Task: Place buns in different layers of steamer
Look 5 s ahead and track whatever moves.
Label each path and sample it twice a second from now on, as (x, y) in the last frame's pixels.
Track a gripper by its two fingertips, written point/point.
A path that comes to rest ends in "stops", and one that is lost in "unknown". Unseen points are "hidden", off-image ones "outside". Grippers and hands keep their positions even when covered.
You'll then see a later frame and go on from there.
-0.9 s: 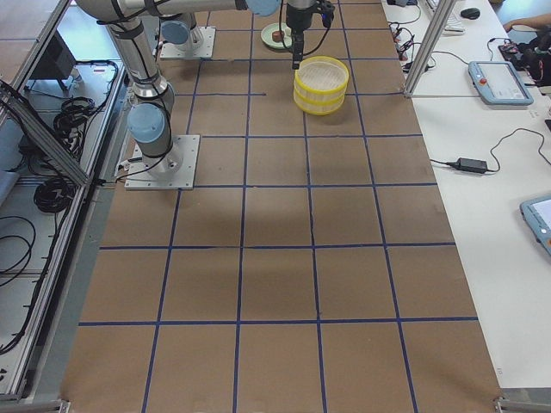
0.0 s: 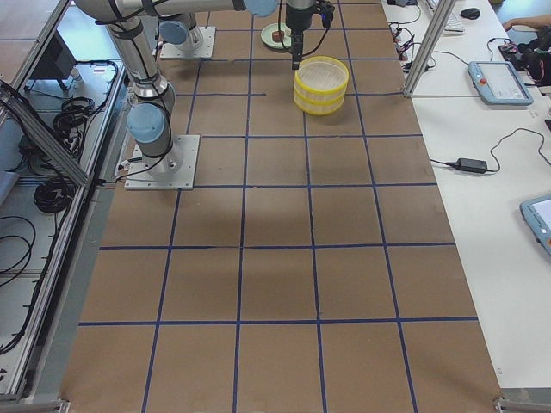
yellow steamer layer: (321, 80) (321, 80) (321, 80) (321, 80) (320, 84) (320, 88) (318, 95) (312, 116) (311, 118) (314, 114) (322, 97)
right gripper: (295, 69)/(297, 62) (307, 81)/(309, 74) (320, 93)/(320, 85) (330, 103)/(330, 96) (327, 105)/(327, 98) (323, 107)/(324, 101) (320, 113)/(320, 108) (316, 135)/(317, 130) (315, 138)/(316, 133) (316, 133)/(317, 128) (321, 114)/(322, 110)
left gripper: outside outside outside (289, 31)/(290, 26) outside outside outside (310, 42)/(310, 37) (312, 54)/(312, 49) (309, 57)/(309, 52) (295, 41)/(295, 36)

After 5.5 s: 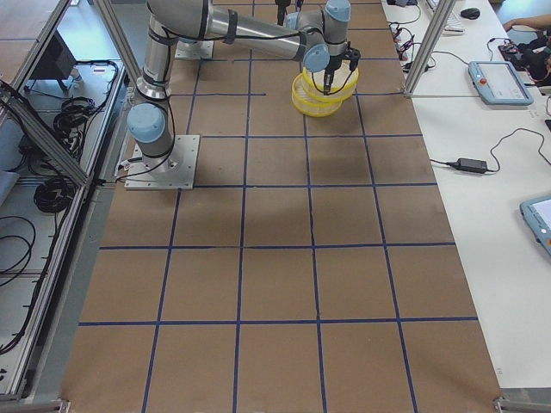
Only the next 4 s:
yellow steamer layer: (331, 79) (326, 80) (321, 82) stops
right gripper: (326, 96)/(327, 91) (322, 97)/(323, 92) (318, 97)/(319, 93) (317, 98)/(318, 93) (321, 98)/(322, 91) (318, 89)/(319, 82) (312, 74)/(313, 69) stops

